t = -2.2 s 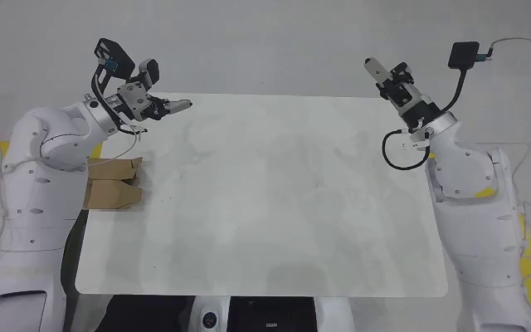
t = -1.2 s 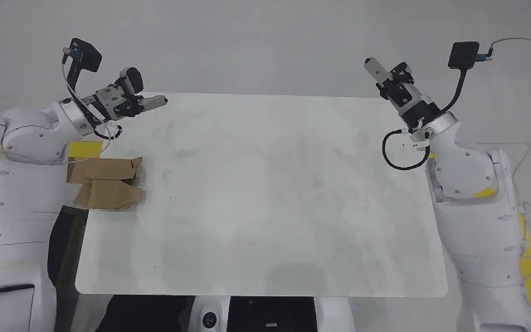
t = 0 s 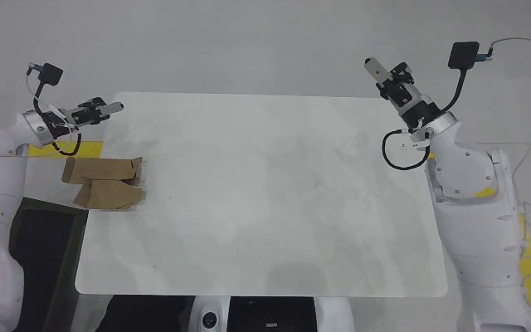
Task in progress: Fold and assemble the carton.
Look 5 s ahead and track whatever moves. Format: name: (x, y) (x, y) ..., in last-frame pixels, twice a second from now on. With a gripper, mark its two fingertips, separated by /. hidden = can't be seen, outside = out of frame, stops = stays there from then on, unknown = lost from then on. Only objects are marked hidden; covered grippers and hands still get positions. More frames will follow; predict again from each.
brown cardboard carton: (106, 182) (106, 182) (106, 182) (106, 182) (106, 182) (110, 165) (114, 147) (128, 131) (158, 115) (187, 99) (213, 111)
robot's left gripper: (106, 106)/(122, 105) (81, 122)/(95, 112) (60, 148)/(77, 127) (60, 169)/(79, 145) (66, 178)/(86, 157) (80, 166)/(81, 165) (75, 136)/(76, 136) (86, 103)/(86, 103) (127, 88)/(127, 88) (158, 63)/(158, 63) (193, 75)/(193, 75)

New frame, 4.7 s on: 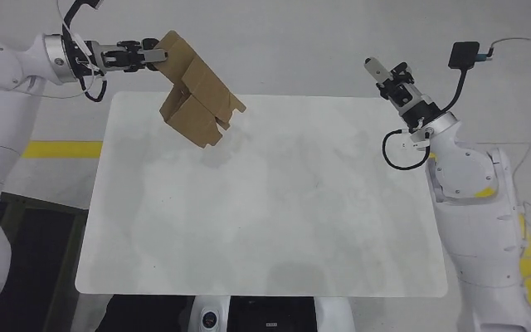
brown cardboard carton: (199, 93) (223, 123) (246, 153) (249, 163) (251, 172) (252, 176) (249, 174) (249, 155) (258, 121) (264, 103) (265, 99)
robot's left gripper: (168, 55)/(168, 55) (206, 87)/(206, 88) (229, 116)/(229, 116) (235, 129)/(235, 129) (239, 135)/(239, 136) (239, 135)/(239, 136) (237, 134)/(237, 136) (215, 98)/(207, 111) (219, 104)/(211, 110) (227, 117)/(214, 105) (234, 117)/(233, 114)
robot's right gripper: (367, 61)/(388, 66) (367, 61)/(388, 66) (345, 77)/(366, 77) (287, 123)/(304, 111) (263, 157)/(272, 134) (247, 164)/(250, 152) (244, 160)/(244, 160) (248, 135)/(248, 135) (270, 94)/(270, 94) (276, 84)/(276, 84) (275, 82)/(275, 82)

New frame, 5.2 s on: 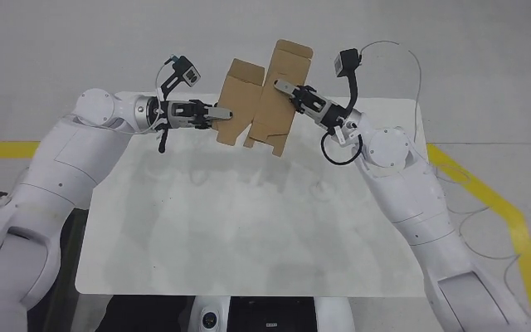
brown cardboard carton: (264, 99) (261, 118) (264, 149) (267, 161) (267, 162) (267, 162) (261, 144) (254, 126) (255, 122) (253, 122) (250, 123)
robot's left gripper: (233, 115)/(233, 115) (228, 125)/(228, 125) (234, 155)/(234, 155) (236, 164)/(236, 164) (236, 164)/(236, 164) (235, 165)/(235, 165) (221, 150)/(212, 128) (217, 139)/(204, 111) (216, 133)/(201, 106) (212, 129)/(193, 99) (212, 127)/(196, 96)
robot's right gripper: (275, 81)/(276, 81) (299, 85)/(298, 99) (307, 119)/(306, 125) (295, 144)/(294, 144) (288, 152)/(287, 151) (287, 150)/(287, 150) (285, 130)/(285, 130) (272, 119)/(272, 119) (275, 119)/(275, 119) (270, 121)/(270, 121) (268, 120)/(268, 120)

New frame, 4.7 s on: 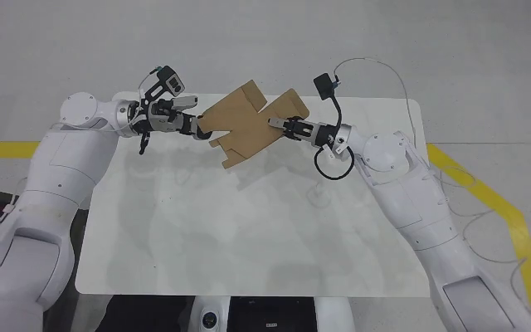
brown cardboard carton: (251, 122) (250, 123) (250, 123) (249, 119) (249, 116) (246, 122) (247, 138) (249, 151) (250, 154) (252, 155) (254, 156)
robot's left gripper: (213, 129)/(195, 99) (214, 124)/(203, 100) (216, 123)/(212, 108) (218, 122)/(217, 114) (219, 118)/(219, 118) (219, 113)/(219, 113) (230, 133)/(230, 133) (232, 147)/(231, 147) (231, 148)/(231, 148) stops
robot's right gripper: (268, 120)/(268, 120) (267, 120)/(267, 120) (267, 120)/(267, 120) (267, 119)/(267, 119) (269, 117)/(270, 117) (303, 99)/(310, 108) (283, 128)/(281, 125) (267, 133)/(270, 132) (258, 139)/(261, 138) (255, 143)/(257, 143) (254, 142)/(254, 143)

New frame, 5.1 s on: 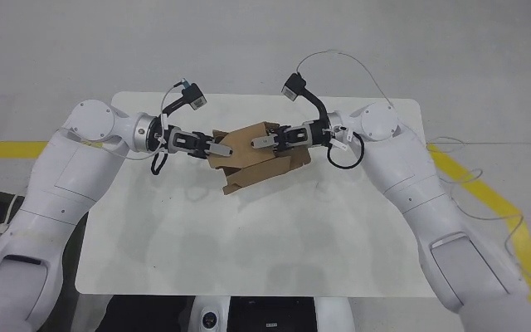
brown cardboard carton: (255, 156) (256, 156) (256, 152) (256, 147) (252, 144) (247, 149) (253, 140) (247, 154) (242, 161) (250, 132) (251, 116)
robot's left gripper: (233, 153)/(233, 153) (233, 154)/(233, 154) (229, 152)/(224, 148) (224, 150)/(203, 138) (224, 147)/(199, 133) (224, 148)/(205, 139) (220, 143)/(199, 133) (217, 138)/(199, 126) (219, 141)/(200, 129) (218, 140)/(199, 130) (223, 147)/(206, 139)
robot's right gripper: (252, 144)/(252, 144) (248, 148)/(248, 148) (249, 142)/(249, 142) (247, 133)/(247, 133) (237, 136)/(237, 136) (230, 142)/(230, 142) (239, 131)/(239, 131) (236, 148)/(236, 148) (229, 153)/(229, 153) (239, 123)/(239, 123) (243, 105)/(243, 105)

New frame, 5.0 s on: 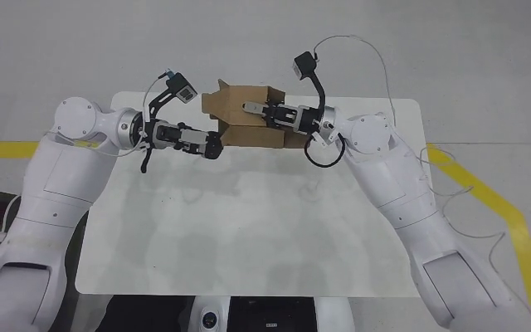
brown cardboard carton: (251, 116) (235, 114) (239, 112) (250, 112) (269, 117) (260, 118) (253, 120) (253, 117) (252, 114) (241, 120) (236, 122)
robot's left gripper: (223, 147)/(206, 139) (224, 151)/(206, 144) (222, 149)/(203, 141) (214, 138)/(195, 129) (209, 129)/(210, 130) (211, 131)/(217, 134) (212, 131)/(216, 133) (209, 127)/(209, 127) stops
robot's right gripper: (243, 105)/(243, 105) (227, 105)/(227, 105) (221, 112)/(221, 112) (245, 101)/(245, 101) (262, 106)/(262, 106) (253, 107)/(253, 107) (239, 117)/(239, 117) (247, 104)/(247, 104) (244, 106)/(244, 106) (232, 114)/(232, 114) (226, 122)/(226, 122)

